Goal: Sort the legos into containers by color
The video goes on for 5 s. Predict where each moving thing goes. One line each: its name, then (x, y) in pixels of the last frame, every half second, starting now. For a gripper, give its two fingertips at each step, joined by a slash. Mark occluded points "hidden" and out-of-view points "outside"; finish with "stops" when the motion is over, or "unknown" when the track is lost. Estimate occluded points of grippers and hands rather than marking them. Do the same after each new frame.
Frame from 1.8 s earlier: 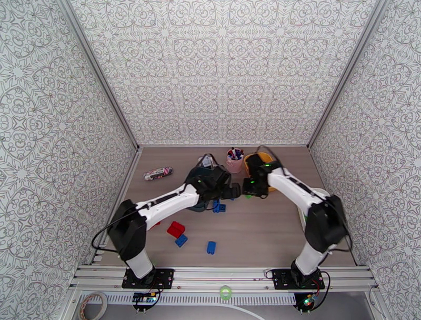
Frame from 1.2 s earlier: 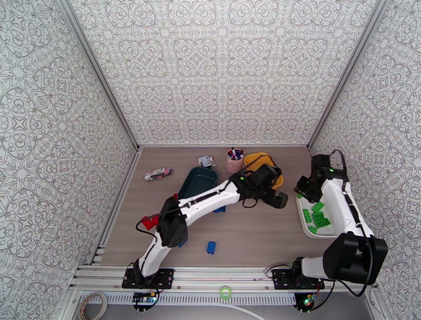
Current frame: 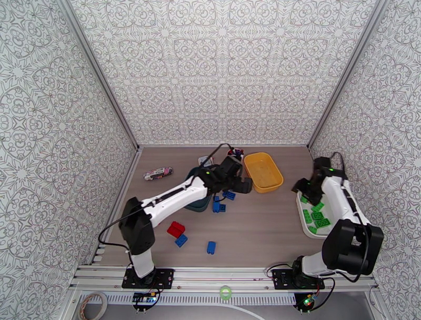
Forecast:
long blue lego brick: (229, 195) (229, 195) (229, 195) (229, 195) (231, 194) (235, 192) (256, 180) (266, 178) stops
left gripper: (246, 192)/(251, 184) (203, 199)/(214, 189) (187, 209)/(200, 199) (187, 211)/(199, 201) (191, 207)/(203, 197) (202, 200)/(213, 190) (233, 186)/(240, 177) (247, 187)/(252, 179) (228, 196)/(236, 188) (184, 205)/(199, 191) (160, 212)/(180, 193)
right gripper: (293, 190)/(306, 201) (242, 194)/(257, 195) (228, 199)/(242, 196) (225, 197)/(238, 194) (225, 194)/(237, 192) (230, 192)/(239, 191) (253, 178)/(261, 179) (263, 171)/(274, 174) (246, 187)/(261, 190) (213, 227)/(230, 225) (197, 249)/(218, 246)

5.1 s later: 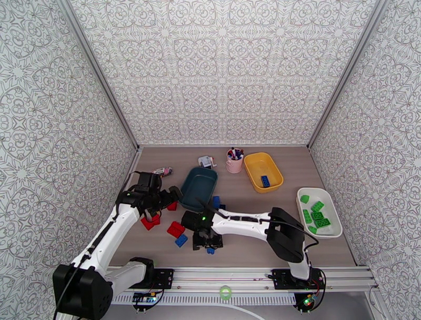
blue lego brick: (210, 248) (210, 248) (210, 248) (213, 247) (231, 228) (266, 185) hidden hidden hidden hidden (264, 174)
left gripper: (160, 213)/(180, 194) (161, 213)/(182, 196) (162, 214)/(183, 198) (165, 215)/(186, 199) (189, 207)/(206, 194) (238, 187)/(247, 178) (221, 188)/(231, 178) (204, 188)/(215, 178) (189, 190)/(202, 179) (185, 194)/(199, 183) (181, 199)/(195, 187)
right gripper: (196, 250)/(218, 248) (193, 244)/(215, 244) (195, 244)/(215, 245) (205, 248)/(219, 249) (225, 228)/(235, 230) (261, 182)/(270, 188) (251, 182)/(262, 186) (240, 181)/(253, 185) (230, 183)/(245, 186) (225, 194)/(238, 196) (219, 205)/(232, 206)

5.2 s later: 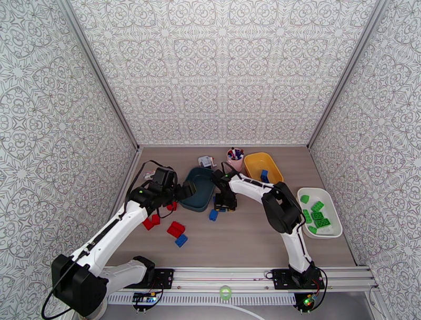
flat blue lego brick: (222, 209) (226, 205) (232, 201) (250, 192) (264, 186) (268, 185) (269, 185) stops
left gripper: (180, 201)/(194, 189) (189, 203)/(203, 192) (202, 202)/(214, 193) (225, 191)/(234, 182) (244, 180)/(251, 173) (247, 178)/(253, 170) (246, 178)/(251, 170) (244, 177)/(250, 169) (224, 186)/(232, 177) (193, 199)/(205, 189) (172, 213)/(190, 201)
right gripper: (217, 209)/(229, 210) (221, 205)/(231, 206) (227, 200)/(237, 202) (245, 190)/(254, 193) (260, 183)/(269, 188) (263, 178)/(273, 184) (264, 173)/(275, 180) (264, 168)/(277, 177) (251, 175)/(265, 181) (222, 197)/(237, 201) (204, 212)/(220, 216)

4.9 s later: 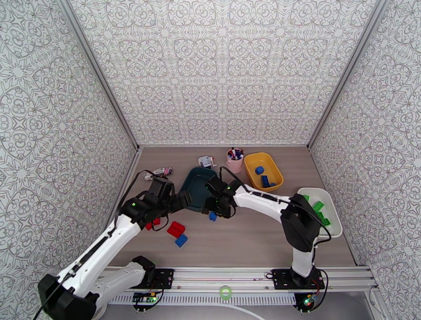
blue lego brick: (213, 215) (213, 216) (216, 216) (225, 210) (249, 190) (262, 172) (257, 176) (254, 172) hidden (253, 171) (253, 171)
left gripper: (173, 212)/(190, 200) (169, 217)/(188, 205) (171, 217)/(190, 205) (191, 211)/(205, 202) (227, 191)/(236, 182) (239, 180)/(246, 172) (222, 185)/(230, 177) (199, 195)/(210, 186) (179, 204)/(194, 193) (170, 210)/(187, 197) (167, 210)/(184, 196)
right gripper: (204, 212)/(220, 215) (207, 214)/(219, 217) (210, 214)/(220, 217) (220, 207)/(230, 211) (245, 187)/(253, 192) (260, 168)/(268, 173) (257, 163)/(270, 172) (250, 169)/(264, 176) (220, 191)/(234, 194) (210, 198)/(224, 200) (212, 200)/(223, 201)

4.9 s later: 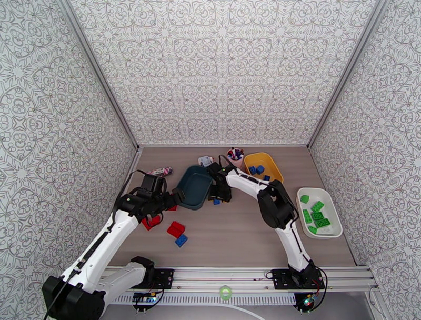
small square blue lego brick: (216, 201) (222, 200) (241, 190) (257, 181) (259, 180) (257, 178) (255, 177) (255, 177) (255, 177) hidden hidden
left gripper: (166, 210)/(184, 196) (170, 209)/(187, 197) (197, 198)/(210, 189) (235, 186)/(242, 178) (224, 189)/(234, 178) (184, 200)/(200, 183) (147, 209)/(165, 189) (134, 214)/(148, 192) (135, 216)/(148, 194) (151, 211)/(166, 192) (166, 206)/(184, 190)
right gripper: (210, 200)/(222, 201) (216, 200)/(227, 201) (237, 188)/(246, 191) (254, 175)/(264, 180) (240, 183)/(251, 185) (212, 202)/(224, 200) (183, 225)/(195, 219) (171, 245)/(182, 237) (177, 248)/(188, 239) (193, 230)/(204, 224) (208, 211)/(219, 208)

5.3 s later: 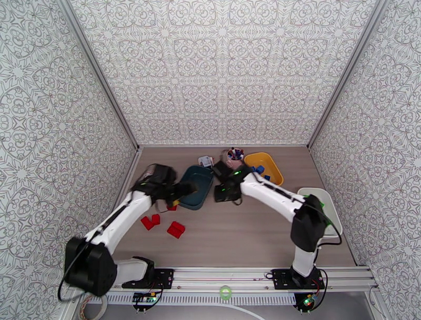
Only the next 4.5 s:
blue lego brick: hidden (264, 171) (260, 176) hidden hidden (259, 182) stops
left gripper: (175, 203)/(195, 188) (227, 195)/(237, 185) (235, 189)/(242, 181) (191, 194)/(204, 182) (147, 210)/(166, 192) (141, 219)/(160, 200) (146, 213)/(164, 200) (149, 217)/(168, 206) (151, 221)/(170, 211) (154, 225)/(170, 217)
right gripper: (217, 200)/(228, 199) (247, 177)/(257, 180) (256, 164)/(269, 172) (236, 170)/(250, 176) (203, 182)/(218, 182) (181, 211)/(197, 205) (185, 215)/(201, 209) stops

